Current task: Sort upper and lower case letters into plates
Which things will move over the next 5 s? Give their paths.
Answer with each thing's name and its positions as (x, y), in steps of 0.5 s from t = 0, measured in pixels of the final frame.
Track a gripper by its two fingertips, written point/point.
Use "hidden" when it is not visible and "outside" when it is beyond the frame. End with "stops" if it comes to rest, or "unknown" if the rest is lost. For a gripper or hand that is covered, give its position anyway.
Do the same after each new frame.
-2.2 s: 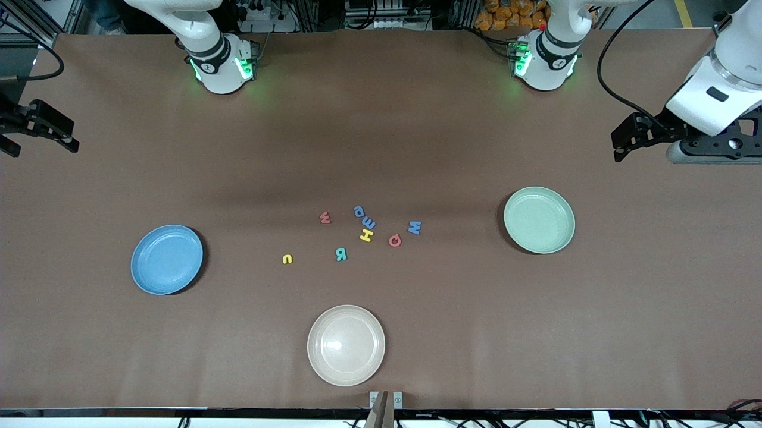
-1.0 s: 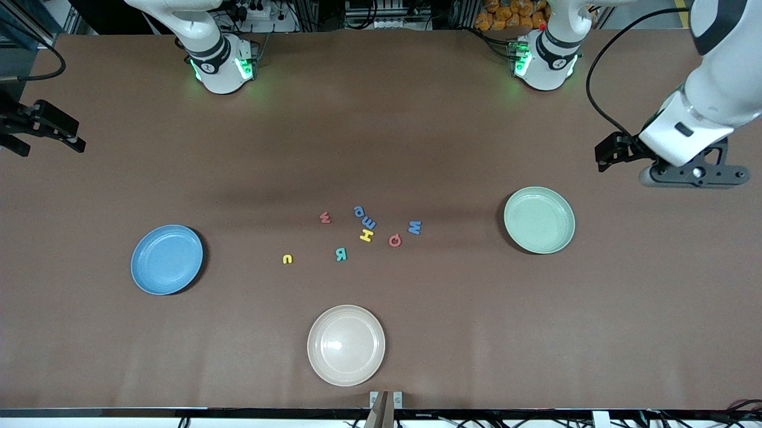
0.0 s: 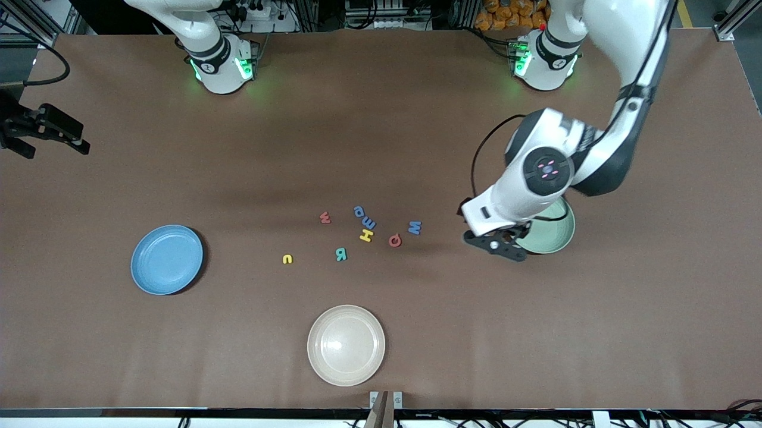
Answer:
robot's left gripper: (466, 221)/(502, 234) (425, 234)/(457, 238) (408, 235)/(439, 237) (404, 232)/(434, 238) (400, 228)/(429, 233) (405, 231)/(422, 234) (407, 232)/(420, 234) (414, 237)/(427, 239) (431, 241)/(443, 243) (476, 237)/(488, 241) (530, 229)/(542, 234)
robot's right gripper: (39, 156)/(89, 152) (39, 156)/(89, 152) (51, 162)/(99, 157) (140, 227)/(180, 220) (221, 260)/(255, 255) (245, 266)/(277, 262) (265, 261)/(296, 258) (274, 260)/(304, 257) (273, 259)/(303, 257) (278, 260)/(297, 258) (281, 262)/(289, 262)

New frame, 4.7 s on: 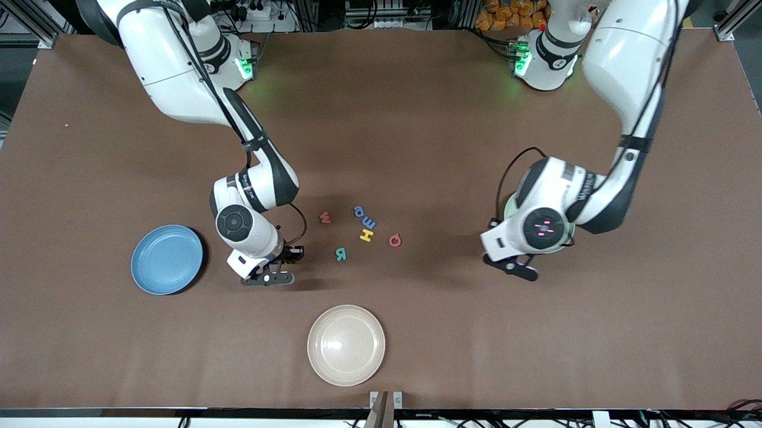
robot's left gripper: (505, 233)/(517, 237) (522, 225)/(542, 233) (466, 223)/(499, 229) (414, 222)/(446, 219) (395, 231)/(426, 225) (382, 240)/(412, 248) (377, 238)/(406, 249) (382, 243)/(401, 249) (385, 243)/(400, 249) stops
robot's right gripper: (281, 260)/(293, 260) (262, 268)/(271, 268) (169, 270)/(179, 270) (129, 262)/(151, 263) (124, 259)/(159, 259) (130, 254)/(165, 254) (135, 243)/(171, 246) (159, 241)/(195, 246) (184, 239)/(219, 245) (191, 240)/(226, 246) (194, 241)/(228, 246)

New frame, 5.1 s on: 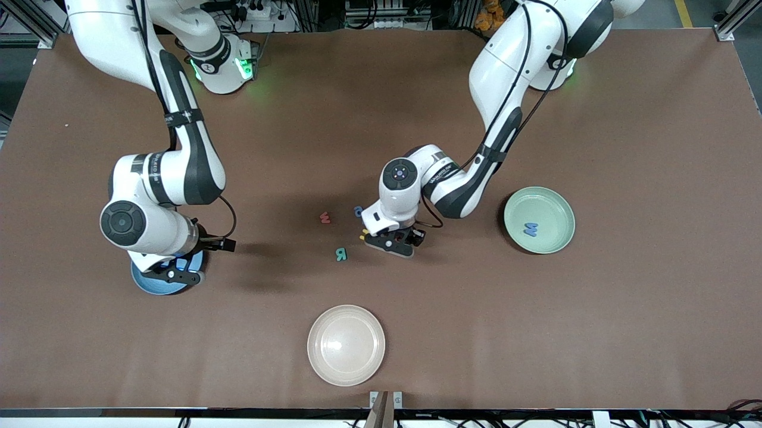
yellow letter H: (367, 235) (367, 235) (367, 235) (367, 235) (367, 235) hidden hidden hidden hidden hidden (307, 244)
robot's left gripper: (392, 241)/(405, 245) (438, 241)/(450, 246) (494, 228)/(506, 234) (520, 219)/(538, 229) (479, 213)/(510, 224) (441, 224)/(473, 230) (435, 226)/(467, 230) stops
robot's right gripper: (194, 241)/(228, 246) (208, 241)/(241, 247) (282, 239)/(315, 241) (337, 224)/(367, 215) (358, 224)/(383, 208) (353, 228)/(377, 211) (357, 231)/(380, 214) (358, 234)/(382, 216) (356, 234)/(379, 216) (355, 231)/(377, 215) (365, 227)/(372, 222)

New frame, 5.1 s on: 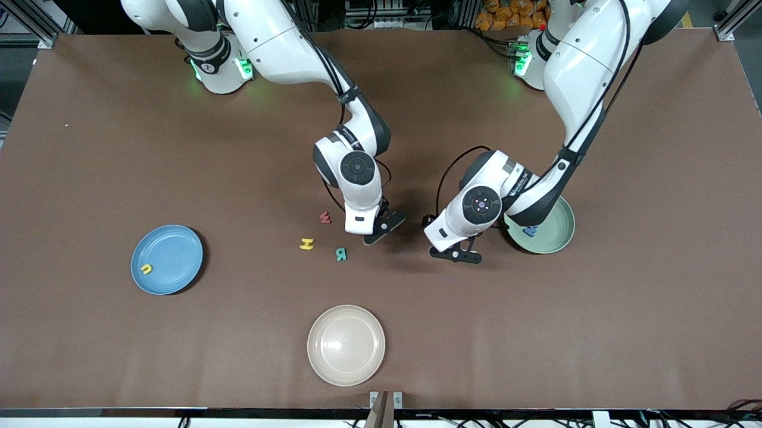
yellow letter H: (307, 244) (292, 246) stops
robot's left gripper: (431, 228)/(463, 232) (430, 233)/(462, 238) (400, 230)/(433, 240) (361, 226)/(392, 242) (316, 212)/(345, 234) (297, 223)/(325, 245) (277, 217)/(303, 238) (272, 206)/(296, 227) (284, 221)/(308, 241) (294, 236)/(320, 254) (319, 226)/(345, 243)
robot's right gripper: (365, 227)/(372, 222) (339, 247)/(347, 243) (259, 268)/(269, 265) (185, 275)/(196, 273) (134, 270)/(145, 269) (142, 267)/(153, 266) (123, 261)/(155, 260) stops

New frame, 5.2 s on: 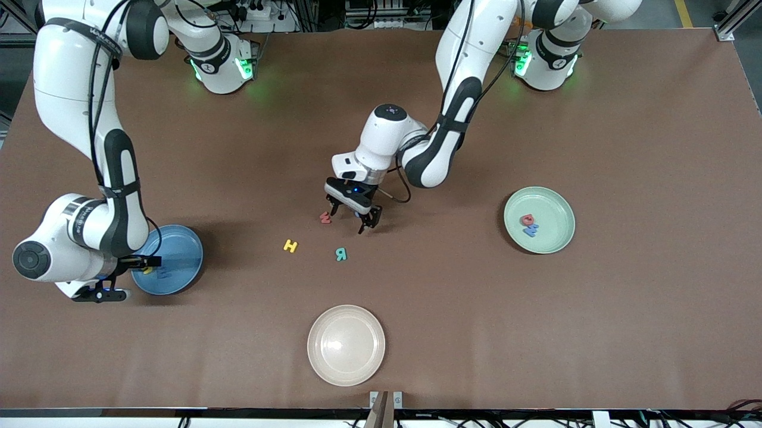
robot's left gripper: (332, 215)/(358, 232) (334, 223)/(360, 240) (327, 236)/(352, 254) (329, 246)/(354, 263) (332, 251)/(350, 263) (332, 252)/(349, 263) (334, 253)/(347, 263) (334, 254)/(346, 262) (334, 254)/(345, 262) (329, 255)/(340, 263) (337, 266)/(348, 273)
robot's right gripper: (126, 262)/(158, 262) (162, 261)/(193, 261) (201, 256)/(234, 255) (188, 246)/(220, 245) (189, 243)/(221, 243) (192, 242)/(224, 242) (195, 241)/(227, 242) (197, 241)/(229, 242) (201, 240)/(232, 242) (205, 240)/(237, 241) (226, 241)/(258, 240)

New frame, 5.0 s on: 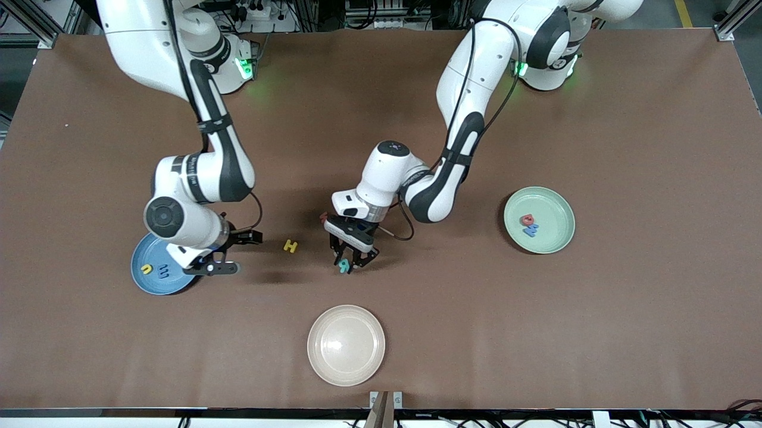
teal letter R: (344, 266) (359, 265) (389, 247) (429, 231) (468, 223) (510, 222) (538, 219) (539, 216) (539, 216) hidden hidden
robot's left gripper: (335, 265)/(347, 272) (350, 265)/(362, 272) (380, 246)/(392, 253) (420, 229)/(431, 237) (460, 219)/(471, 228) (502, 220)/(513, 229) (536, 217)/(546, 226) (536, 212)/(549, 224) (541, 210)/(565, 231) (537, 221)/(561, 241) (502, 226)/(529, 247)
robot's right gripper: (223, 241)/(255, 241) (262, 237)/(295, 233) (306, 223)/(336, 219) (307, 221)/(337, 217) (310, 220)/(339, 215) (310, 220)/(340, 215) (311, 222)/(340, 217) (320, 222)/(334, 220) (319, 220)/(330, 218) (295, 224)/(306, 222) (236, 248)/(247, 245)

